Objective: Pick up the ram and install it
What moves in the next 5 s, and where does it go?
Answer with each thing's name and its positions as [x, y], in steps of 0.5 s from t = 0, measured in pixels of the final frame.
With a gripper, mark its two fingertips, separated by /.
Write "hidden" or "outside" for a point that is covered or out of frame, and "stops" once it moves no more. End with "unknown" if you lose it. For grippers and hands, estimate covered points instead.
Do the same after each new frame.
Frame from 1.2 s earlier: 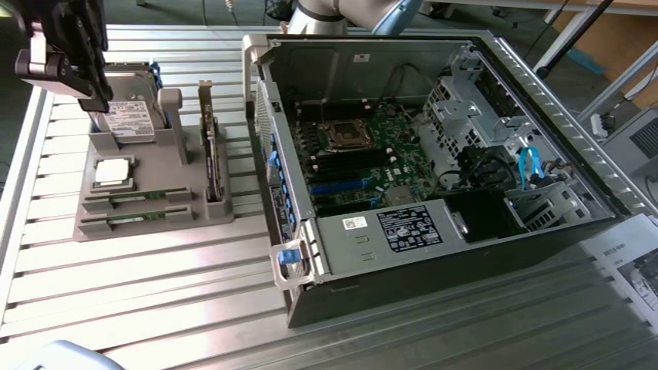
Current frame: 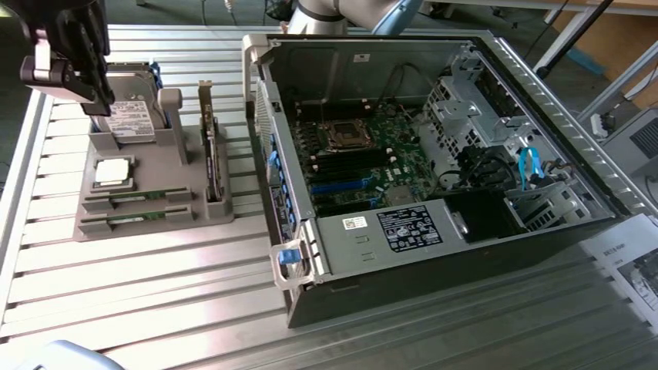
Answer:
black two-finger gripper: [97, 114]/[101, 103] [97, 115]/[101, 104] [98, 117]/[102, 105] [100, 119]/[104, 108] [101, 122]/[105, 110] [102, 124]/[106, 113] [103, 127]/[108, 115] [105, 129]/[109, 118] [106, 131]/[110, 120] [108, 134]/[111, 122] [109, 136]/[112, 125]

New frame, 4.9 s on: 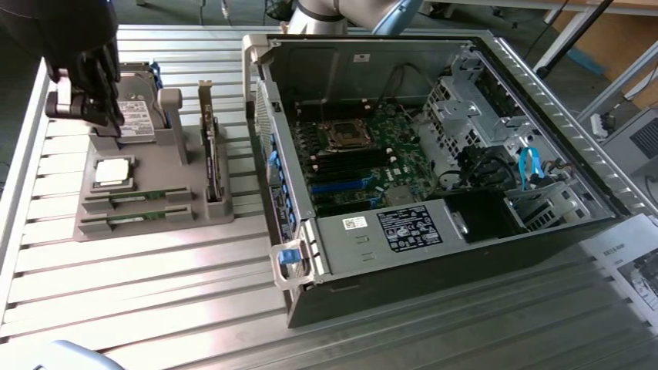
black two-finger gripper: [109, 136]/[112, 124] [110, 139]/[114, 127] [111, 142]/[115, 131] [113, 145]/[117, 134] [114, 147]/[118, 136] [115, 149]/[118, 138] [116, 151]/[120, 140] [117, 153]/[120, 142] [118, 155]/[121, 144] stops

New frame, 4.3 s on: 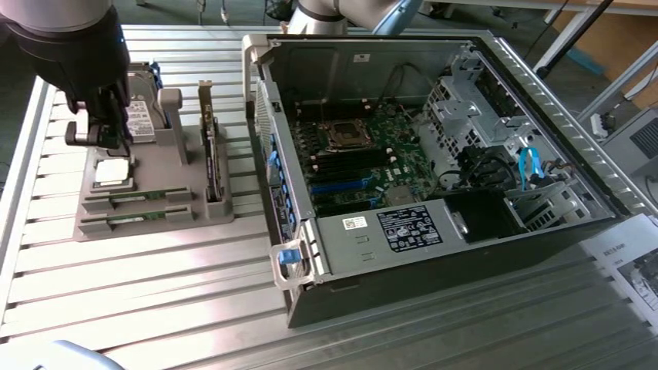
black two-finger gripper: [118, 156]/[121, 145] [119, 158]/[123, 147] [120, 161]/[124, 149] [121, 163]/[125, 152] [123, 165]/[126, 154] [124, 168]/[127, 156] [125, 170]/[128, 159] [126, 172]/[129, 161] [127, 174]/[130, 163] stops

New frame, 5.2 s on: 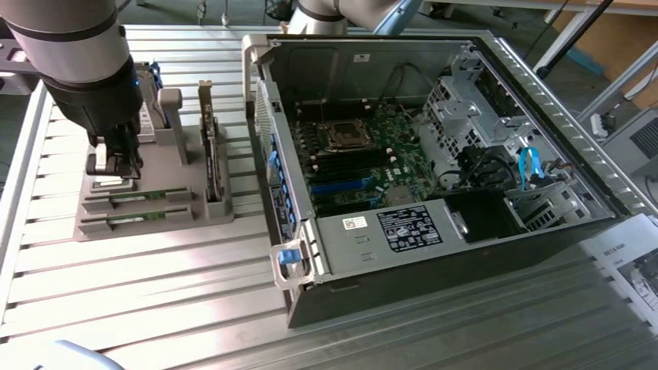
black two-finger gripper: [130, 178]/[133, 166] [130, 180]/[133, 168] [131, 181]/[134, 170] [132, 183]/[134, 172] [133, 185]/[135, 173] [133, 186]/[135, 174] [133, 186]/[135, 175] stops

